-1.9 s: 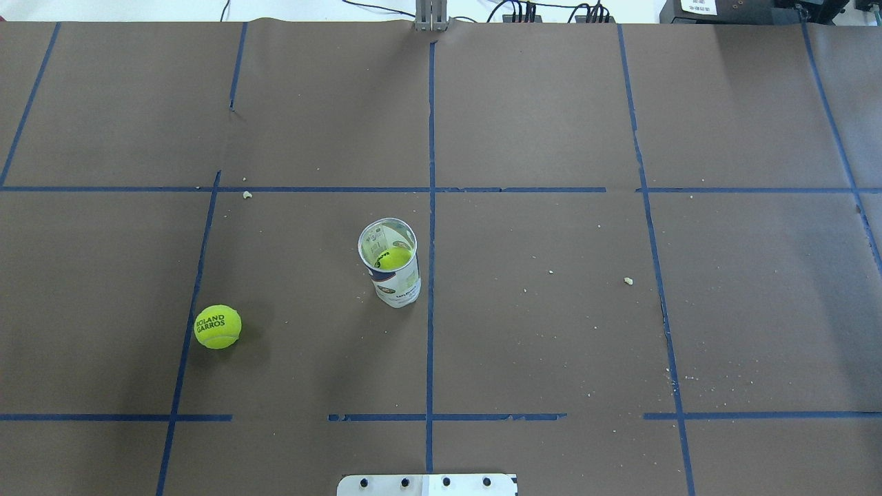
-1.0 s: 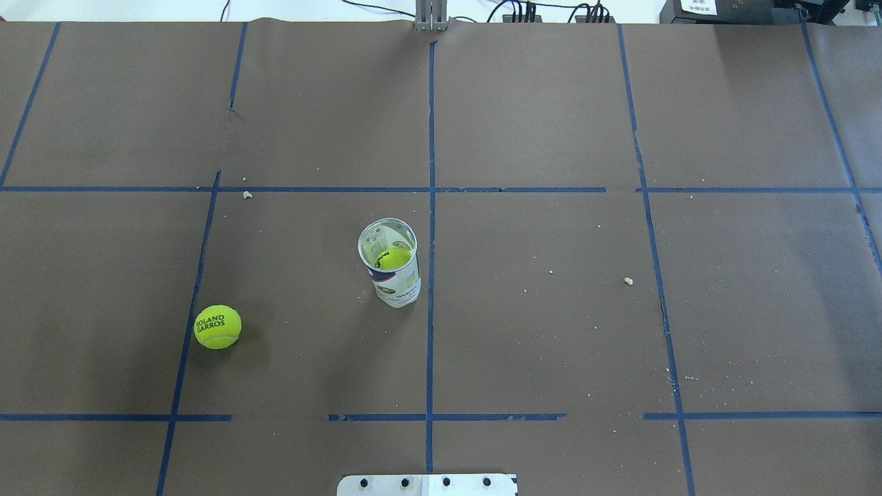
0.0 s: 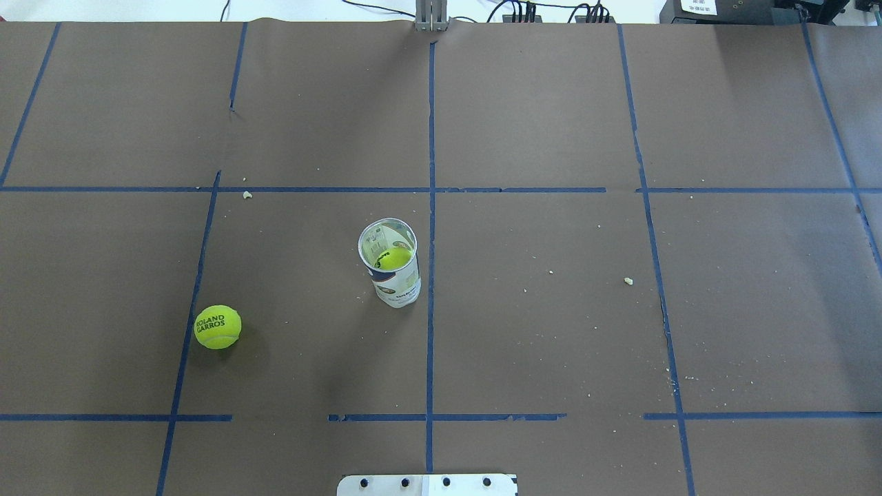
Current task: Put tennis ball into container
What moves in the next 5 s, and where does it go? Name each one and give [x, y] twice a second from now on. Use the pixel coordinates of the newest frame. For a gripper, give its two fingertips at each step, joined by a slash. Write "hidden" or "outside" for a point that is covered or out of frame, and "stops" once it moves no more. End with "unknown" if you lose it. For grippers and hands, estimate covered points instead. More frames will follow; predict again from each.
yellow tennis ball: [218, 327] [218, 327] [218, 327] [218, 327] [218, 327] [218, 327] [218, 327] [218, 327] [218, 325] [194, 284] [159, 201]
robot's left gripper: outside [21, 174]/[83, 172] [132, 246]/[191, 238] [168, 294]/[224, 286] [184, 309]/[237, 301] [189, 317]/[242, 311] [193, 327]/[245, 322] [196, 328]/[248, 322] [206, 327]/[243, 323] [178, 287]/[217, 282] [143, 208]/[192, 203]

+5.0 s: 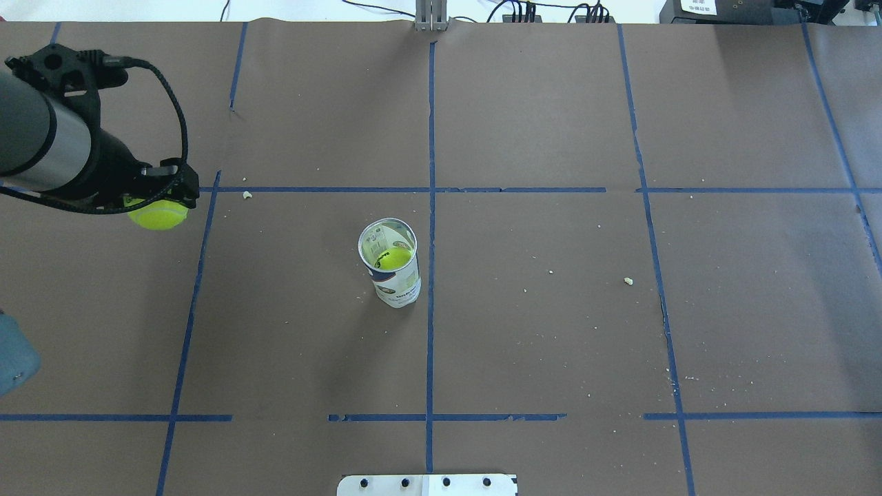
yellow tennis ball: [157, 201] [228, 184] [340, 182] [377, 213] [383, 227] [385, 232] [388, 251] stops
robot's left gripper: [142, 209]/[191, 204] [207, 190]/[258, 181] [317, 192]/[366, 180] [355, 221]/[402, 209] [361, 238]/[406, 227] [361, 238]/[407, 227] [351, 238]/[417, 221] [336, 234]/[403, 220] [195, 137]/[266, 140] outside/[21, 79] outside

